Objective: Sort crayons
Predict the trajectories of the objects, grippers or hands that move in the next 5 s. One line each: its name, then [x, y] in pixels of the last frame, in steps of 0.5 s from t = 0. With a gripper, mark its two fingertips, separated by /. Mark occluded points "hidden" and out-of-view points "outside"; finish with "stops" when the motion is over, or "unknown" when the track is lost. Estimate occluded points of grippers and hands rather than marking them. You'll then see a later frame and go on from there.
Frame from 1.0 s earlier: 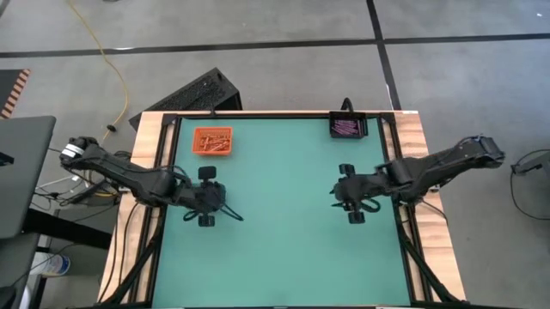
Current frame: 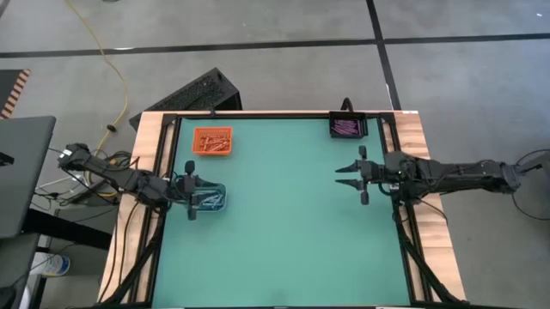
robot's left gripper: [219, 186]/[219, 193] [213, 185]/[214, 192] [214, 194]/[213, 201] [214, 193]/[213, 200] [214, 190]/[214, 196] [214, 180]/[214, 186] [213, 176]/[214, 182] [214, 179]/[214, 185] stops
robot's right gripper: [335, 181]/[335, 173] [336, 175]/[336, 168] [337, 180]/[336, 173] [338, 181]/[336, 174] [338, 165]/[339, 159] [346, 160]/[347, 155] [341, 170]/[342, 165] [339, 181]/[339, 176] stops

